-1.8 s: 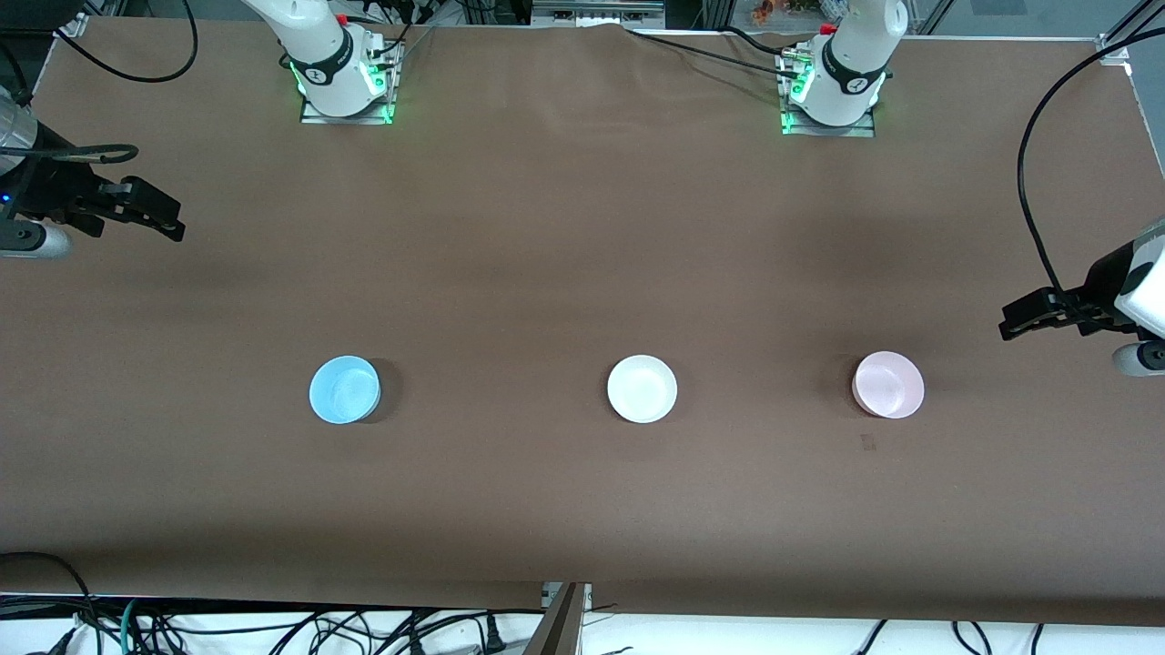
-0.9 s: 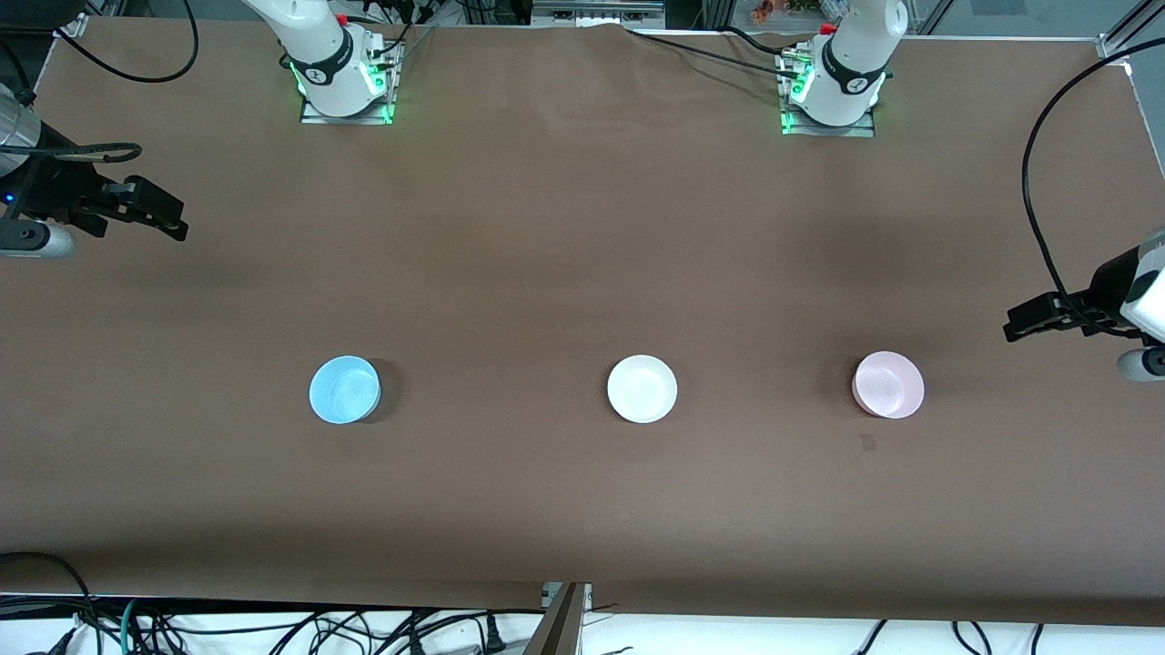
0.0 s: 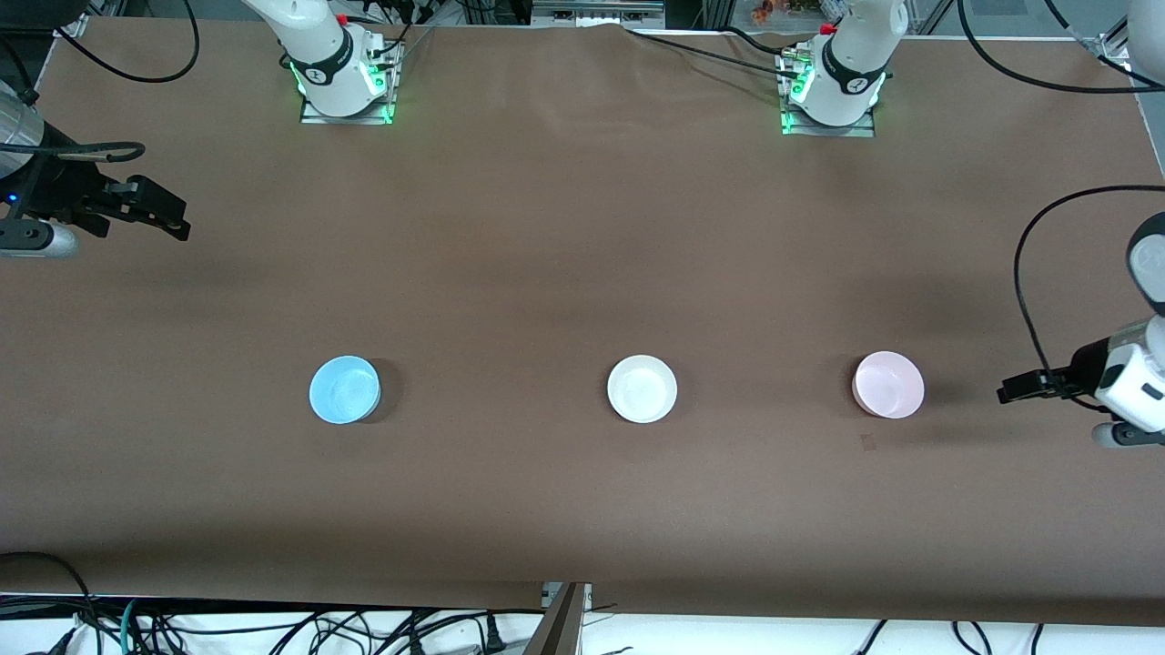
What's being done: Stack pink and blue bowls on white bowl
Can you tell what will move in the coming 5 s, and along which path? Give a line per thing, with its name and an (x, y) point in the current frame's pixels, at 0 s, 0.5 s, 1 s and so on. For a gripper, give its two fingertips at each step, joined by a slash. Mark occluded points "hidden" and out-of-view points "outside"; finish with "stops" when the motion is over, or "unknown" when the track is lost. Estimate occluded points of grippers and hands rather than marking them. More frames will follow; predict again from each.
robot's left gripper: (1002, 396)/(1057, 391) (966, 407)/(1015, 402) (942, 406)/(990, 402) (922, 397)/(968, 394) (910, 388)/(955, 387) (898, 380)/(943, 380) (896, 379)/(937, 379) (900, 380)/(933, 379) (905, 381)/(934, 380) (907, 380)/(929, 379) (911, 379)/(922, 379)

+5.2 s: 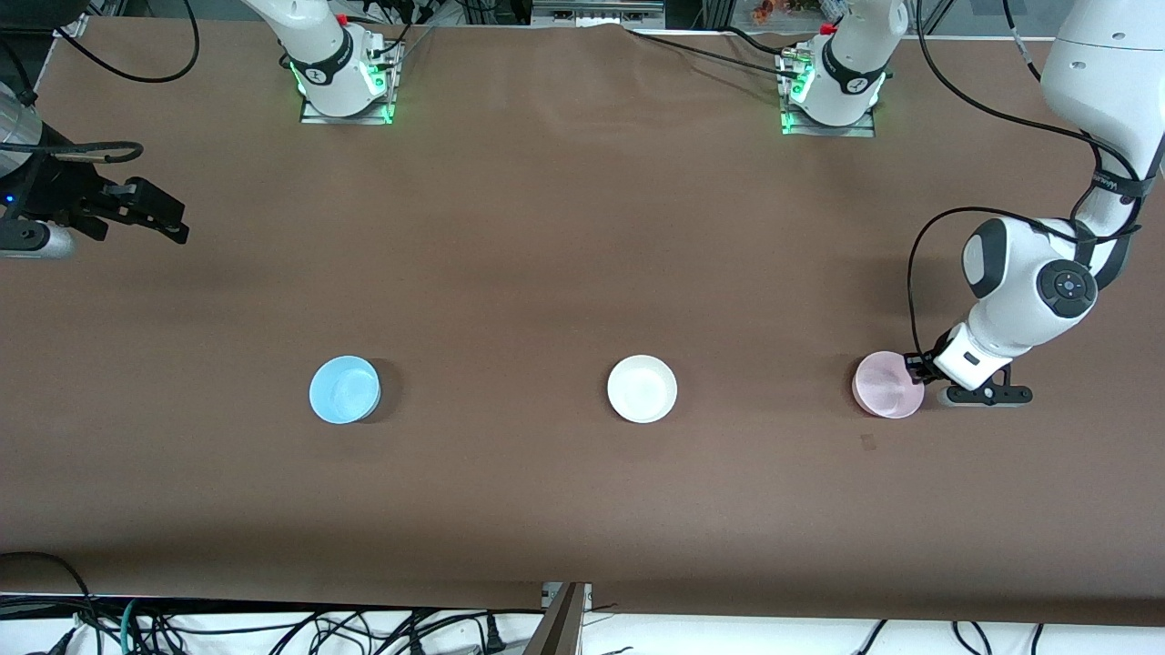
pink bowl: (888, 384) (887, 379) (886, 379) (888, 384) (874, 404) (826, 411) (778, 401) (730, 392) (688, 382) (668, 370) (648, 359)
robot's left gripper: (912, 379)/(921, 379) (915, 379)/(917, 379) (916, 380)/(917, 380) (917, 385)/(919, 385) (906, 401)/(908, 401) (855, 403)/(856, 403) (801, 397)/(803, 397) (755, 387)/(756, 386) (710, 368)/(711, 368) (683, 353)/(684, 352) (671, 347)/(672, 346)
robot's right gripper: (107, 234)/(181, 237) (107, 234)/(181, 237) (107, 234)/(181, 237) (108, 236)/(182, 239) (107, 238)/(181, 241) (106, 239)/(180, 242) (106, 239)/(180, 242) (122, 269)/(193, 272) (185, 307)/(248, 304) (244, 374)/(298, 370) (273, 397)/(323, 393)

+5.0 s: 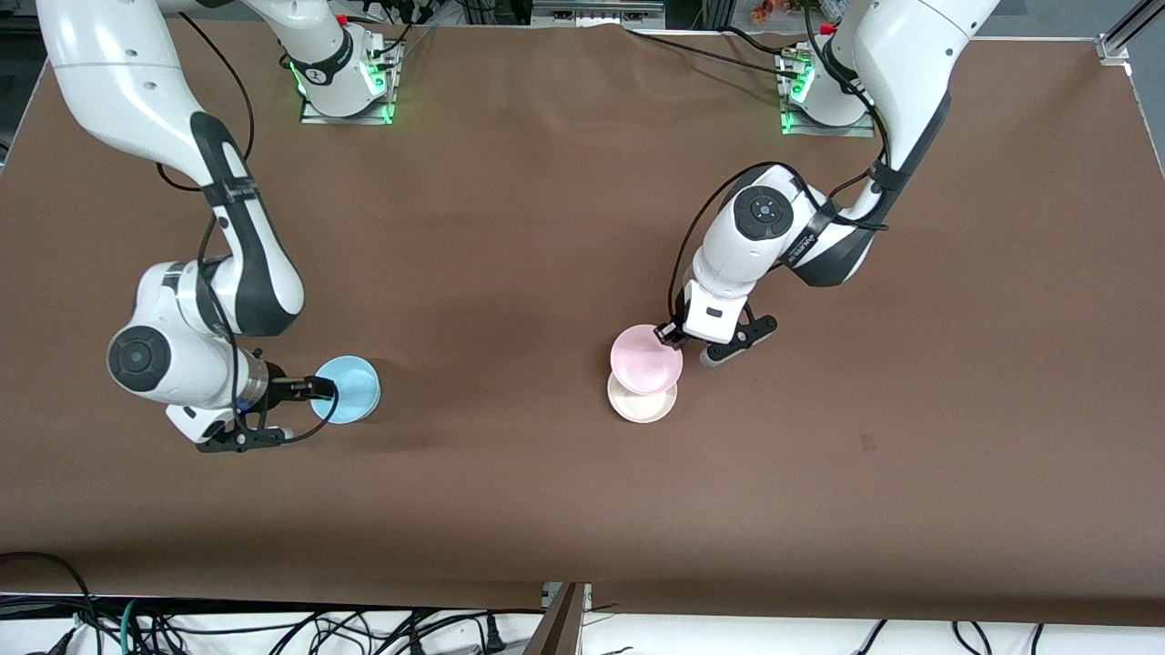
pink bowl: (646, 358) (644, 366) (643, 374) (643, 377) stops
robot's left gripper: (671, 347)/(672, 346) (669, 357)/(670, 356) (667, 360)/(668, 359) (667, 364)/(669, 363) (671, 366)/(672, 366) (667, 370)/(675, 366) (671, 369)/(671, 369) (672, 370)/(672, 369) (674, 380)/(675, 380) (706, 396)/(706, 395) (737, 400)/(737, 400)
robot's right gripper: (274, 399)/(324, 395) (290, 401)/(328, 398) (300, 397)/(329, 395) (311, 396)/(322, 396) (315, 396)/(322, 396) (317, 396)/(321, 396) (317, 396)/(321, 396) (300, 400)/(331, 399) (259, 402)/(312, 399) (277, 399)/(326, 396) (280, 398)/(329, 395)

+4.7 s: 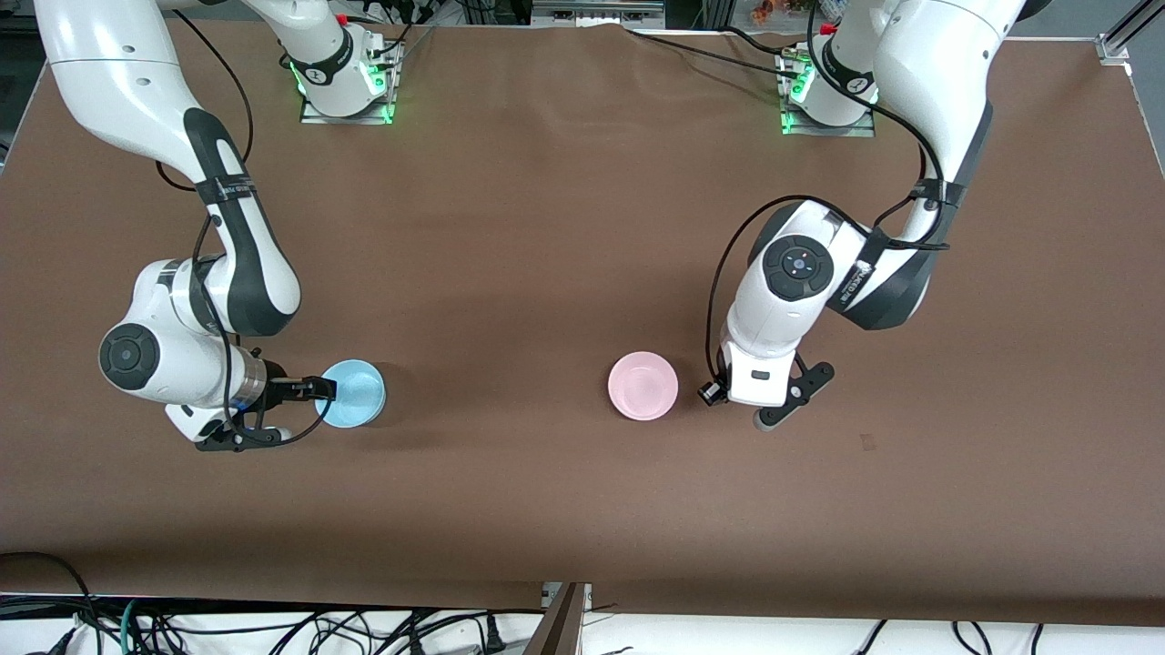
robot's left gripper: (722, 398)/(722, 398) (766, 400)/(767, 399) (862, 403)/(863, 403) (961, 380)/(961, 379) (999, 359)/(999, 359) (997, 332)/(998, 332) (1003, 294)/(1004, 294) (983, 278)/(1024, 280) (973, 276)/(1031, 280) stops
robot's right gripper: (280, 398)/(329, 395) (280, 398)/(329, 395) (281, 398)/(330, 395) (299, 391)/(339, 389) (308, 393)/(332, 392) stops

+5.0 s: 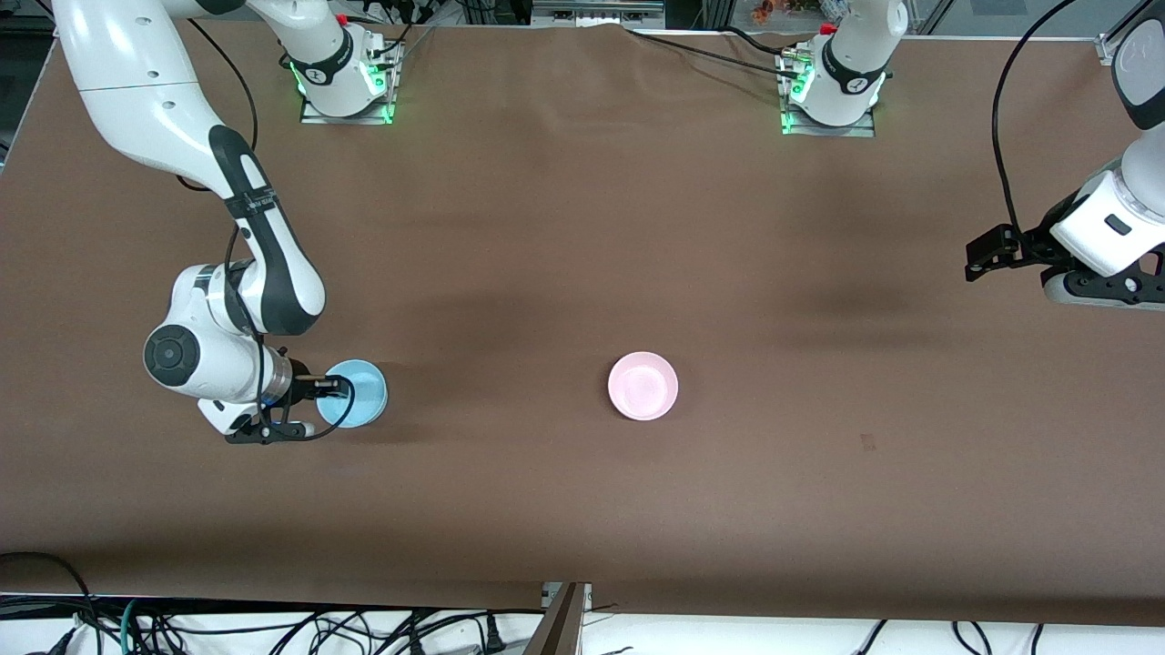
blue bowl: (351, 393) (354, 393) (364, 398) (446, 390) (578, 356) (632, 361) (645, 377) stops
robot's right gripper: (311, 394)/(341, 393) (323, 395)/(328, 394) (325, 397)/(326, 397) (403, 389)/(404, 389) (557, 346)/(558, 347) (609, 342)/(611, 343) (618, 368)/(619, 369) stops

